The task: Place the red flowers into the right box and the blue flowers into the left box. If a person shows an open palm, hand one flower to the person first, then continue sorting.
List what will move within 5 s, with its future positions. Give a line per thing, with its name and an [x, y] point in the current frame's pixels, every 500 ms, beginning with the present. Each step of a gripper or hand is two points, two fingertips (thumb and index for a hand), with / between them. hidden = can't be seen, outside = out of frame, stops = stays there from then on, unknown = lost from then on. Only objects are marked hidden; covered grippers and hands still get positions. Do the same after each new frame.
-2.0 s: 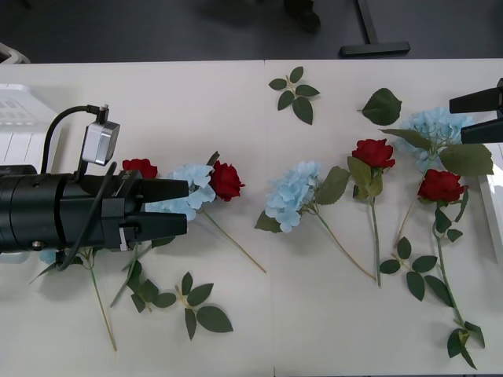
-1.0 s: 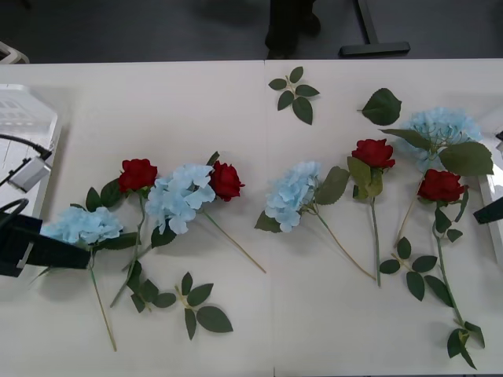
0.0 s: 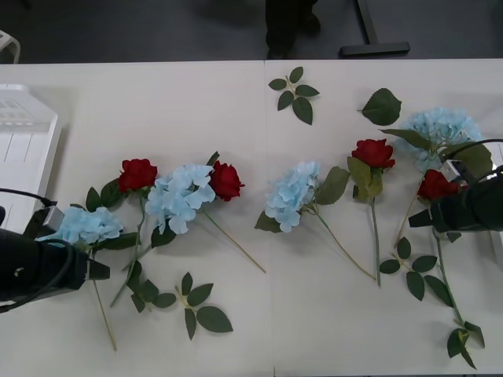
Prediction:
blue hydrangea: [85, 250] [86, 249] [89, 247] [92, 242] [94, 234] [34, 145] hidden [5, 165] [8, 164] stops
red rose: [443, 225] [443, 225] [442, 223] [439, 220] [444, 205] hidden hidden [501, 148] [500, 148] hidden hidden
blue hydrangea: [436, 156] [436, 156] [435, 156] [430, 152] [426, 149] [432, 150] stops
robot's left gripper: [104, 275]/[60, 286] [103, 268]/[60, 282] [116, 254]/[76, 268] [102, 261]/[89, 265] [97, 254]/[96, 254] [28, 177]/[28, 177] outside outside outside [88, 165]/[59, 151] [130, 225]/[95, 209]
robot's right gripper: [412, 222]/[446, 222] [406, 220]/[440, 220] [410, 213]/[440, 211] [428, 210]/[429, 210] [431, 195]/[431, 195] outside outside outside outside [448, 144]/[490, 141] [404, 168]/[444, 171]

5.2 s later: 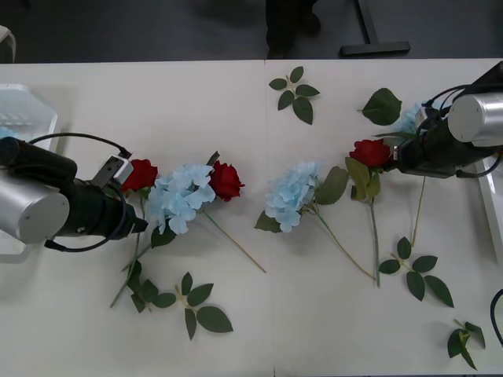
blue hydrangea: [434, 151] [430, 150] [427, 149] [387, 109] [339, 60] [294, 32] [255, 28] [239, 27] stops
red rose: [137, 207] [136, 206] [136, 204] [135, 200] [133, 196] stops
blue hydrangea: [189, 208] [187, 202] [185, 197] stops
red rose: [201, 200] [195, 193] [190, 187] [188, 185] stops
robot's left gripper: [142, 225]/[106, 208] [154, 241]/[119, 226] [150, 235]/[136, 229] [140, 223]/[140, 222] [129, 205]/[129, 205] [124, 196]/[105, 188] [134, 218]/[99, 200] [145, 226]/[111, 209] [155, 212]/[121, 192] [212, 200]/[183, 176] [249, 151]/[216, 128]
robot's right gripper: [388, 167]/[427, 172] [400, 168]/[420, 170] [412, 169]/[413, 169] [420, 127]/[420, 127] [335, 79]/[335, 78] [281, 57]/[281, 56] [231, 61]/[231, 60] stops

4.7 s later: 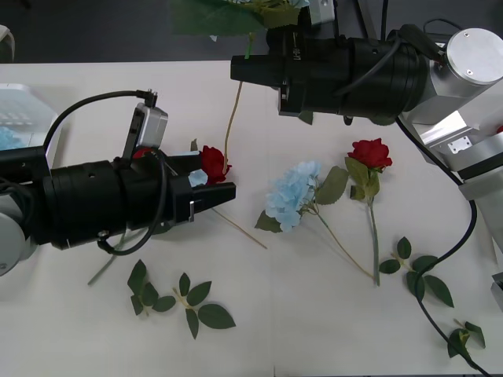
blue hydrangea: [238, 28] [238, 28] [238, 28] [235, 27] [193, 17] [57, 55] hidden hidden hidden hidden hidden
red rose: [369, 188] [369, 188] [369, 188] [369, 188] [369, 188] [369, 188] [369, 188] [369, 188] [369, 188] [355, 188] [354, 186]
human hand: outside outside outside outside outside outside outside outside [172, 61]/[205, 106] [189, 75]/[222, 115] [184, 72]/[218, 113]
robot's left gripper: [232, 187]/[202, 162] [248, 149]/[226, 132] [238, 140]/[238, 139] [238, 139]/[238, 138] [200, 119]/[199, 119] [41, 156]/[41, 155] outside outside outside stops
robot's right gripper: [229, 63]/[229, 63] [229, 64]/[229, 64] [229, 63]/[229, 62] [229, 61]/[232, 52] [225, 67]/[236, 38] [237, 103]/[256, 79] [311, 164]/[339, 146] [366, 179]/[400, 163] [371, 196]/[410, 188] [353, 194]/[391, 189] [353, 186]/[391, 187]

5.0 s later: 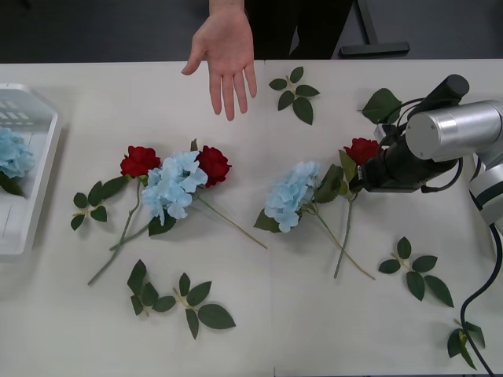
red rose: [354, 186] [354, 186] [354, 186] [357, 188] [357, 178] [342, 106] [300, 14] hidden hidden hidden hidden
human hand: [184, 72]/[218, 113] [205, 80]/[230, 107] [226, 85]/[241, 102] [255, 72]/[249, 100] [259, 74]/[248, 101] [228, 72]/[241, 96] [246, 29]/[272, 43] outside outside outside outside
robot's right gripper: [353, 186]/[391, 187] [335, 186]/[372, 187] [334, 179]/[371, 179] [349, 180]/[363, 180] [358, 180]/[358, 180] [346, 96]/[347, 96] outside outside outside outside [288, 96]/[306, 75]

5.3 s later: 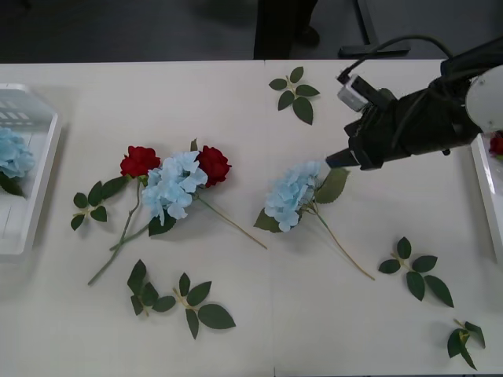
blue hydrangea: [307, 207] [307, 207] [307, 207] [306, 204] [305, 199] [295, 177] [253, 87] [227, 42] [221, 35] [221, 33] [222, 30]
red rose: [132, 193] [132, 193] [132, 193] [132, 193] [132, 193] [132, 193] [130, 193] [128, 193] [113, 173] [84, 136] [50, 88]
robot's left gripper: outside outside outside [55, 183]/[9, 181] [126, 203]/[86, 194] [141, 219]/[103, 209] [139, 216]/[120, 210] [128, 214]/[127, 214] [128, 204]/[128, 204] [87, 172]/[87, 172] [79, 127]/[79, 127]
robot's right gripper: [329, 161]/[346, 134] [360, 222]/[378, 192] [329, 234]/[351, 208] [315, 236]/[339, 214] [324, 222]/[325, 221] [315, 200]/[315, 200] [267, 107]/[267, 107] [232, 77]/[232, 76] [230, 74]/[231, 74] [230, 71]/[230, 70] [229, 66]/[229, 66]

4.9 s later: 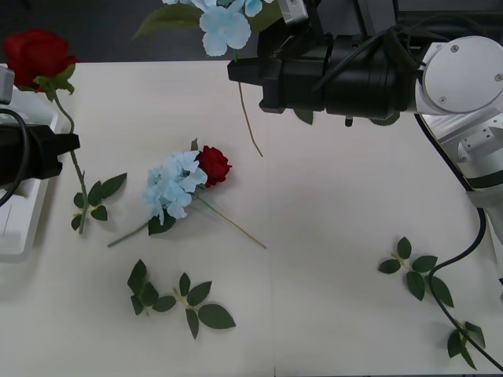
blue hydrangea: [221, 28] [227, 39] [278, 110] [324, 146] [333, 153] stops
red rose: [49, 97] [51, 52] [130, 52] [216, 41] [262, 42] [275, 42] [276, 42] [275, 42] [275, 45] [275, 50] [275, 52]
robot's left gripper: [74, 140]/[74, 140] [86, 82]/[86, 82] [181, 85]/[181, 85] [259, 73]/[258, 73] [306, 73]/[306, 73] [320, 75]/[320, 75] [320, 75]/[320, 75] [320, 75]/[320, 75] [320, 76]/[319, 76] [323, 78]/[312, 81] [339, 75]/[300, 83]
robot's right gripper: [229, 66]/[229, 66] [233, 76]/[233, 76] [300, 150]/[300, 150] [337, 174]/[339, 174] [347, 172]/[367, 164] [372, 128]/[374, 116] [352, 120]/[347, 105] [332, 134]/[325, 113] [318, 149]/[318, 148] [315, 157]/[315, 156] [316, 156]/[316, 155]

